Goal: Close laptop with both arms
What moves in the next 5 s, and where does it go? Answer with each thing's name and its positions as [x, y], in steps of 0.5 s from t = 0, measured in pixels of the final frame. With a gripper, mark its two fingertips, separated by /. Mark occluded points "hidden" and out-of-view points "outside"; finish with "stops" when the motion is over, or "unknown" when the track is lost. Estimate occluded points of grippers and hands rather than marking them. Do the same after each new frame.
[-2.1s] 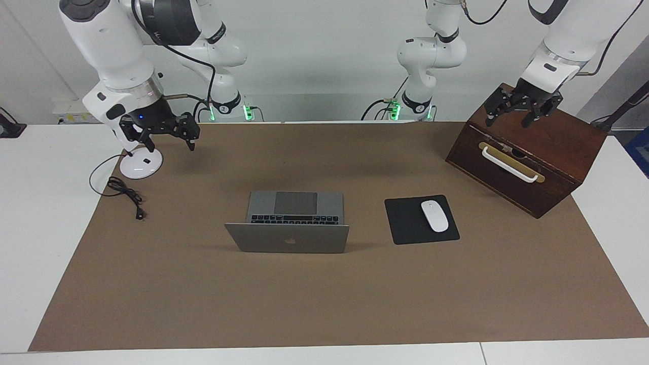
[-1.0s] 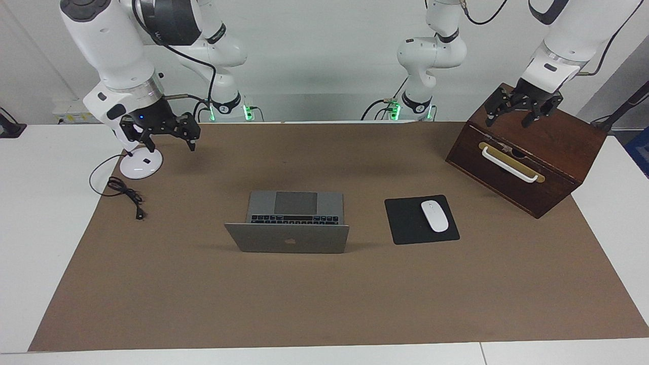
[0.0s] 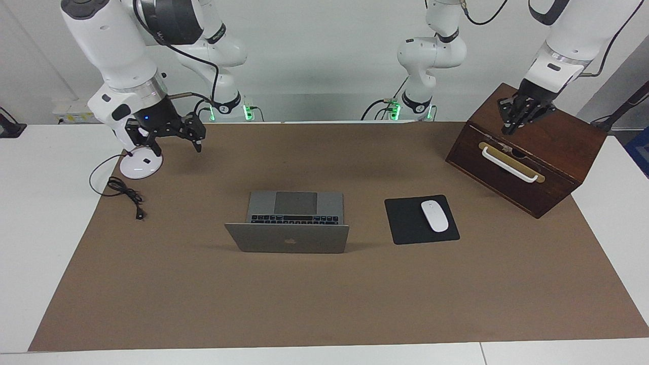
robot's left gripper: [505, 131]/[511, 131] [510, 138]/[510, 138] [507, 144]/[507, 144] [463, 158]/[464, 158] [410, 160]/[410, 160] [379, 169]/[379, 169] [362, 187]/[362, 187] [358, 195]/[359, 195] [350, 207]/[350, 207] [343, 212]/[343, 212] [339, 210]/[339, 211]
robot's right gripper: [161, 153]/[198, 150] [162, 165]/[199, 161] [185, 195]/[222, 186] [199, 215]/[217, 207] [225, 228]/[226, 228] [245, 257]/[246, 256] [257, 256]/[257, 256] [264, 254]/[265, 254] stops

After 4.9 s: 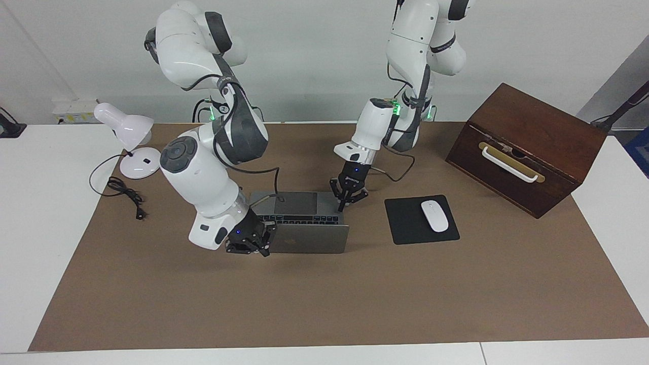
robot's right gripper: [266, 253]/[266, 253] [266, 253]/[266, 253] [266, 253]/[266, 253] [271, 249]/[272, 249] [279, 237]/[279, 237] [278, 227]/[278, 226] [276, 219]/[276, 219] stops

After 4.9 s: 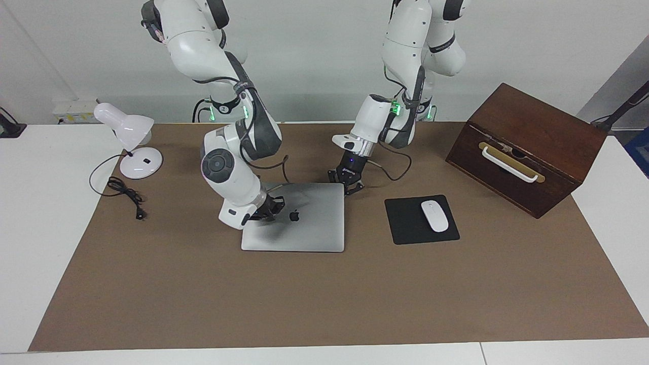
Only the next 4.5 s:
robot's left gripper: [336, 203]/[337, 204] [336, 203]/[337, 204] [341, 202]/[341, 202] [356, 181]/[357, 181] [388, 154]/[389, 155] [429, 144]/[455, 148] [478, 135]/[509, 134] [500, 115]/[531, 111] [493, 119]/[523, 114] [495, 119]/[525, 114]
robot's right gripper: [272, 218]/[272, 218] [267, 207]/[267, 207] [243, 189]/[262, 182] [216, 159]/[249, 150] [204, 141]/[239, 133] [183, 144]/[218, 138] [169, 145]/[206, 142] [162, 145]/[198, 142] [140, 144]/[176, 143] [135, 144]/[172, 144]

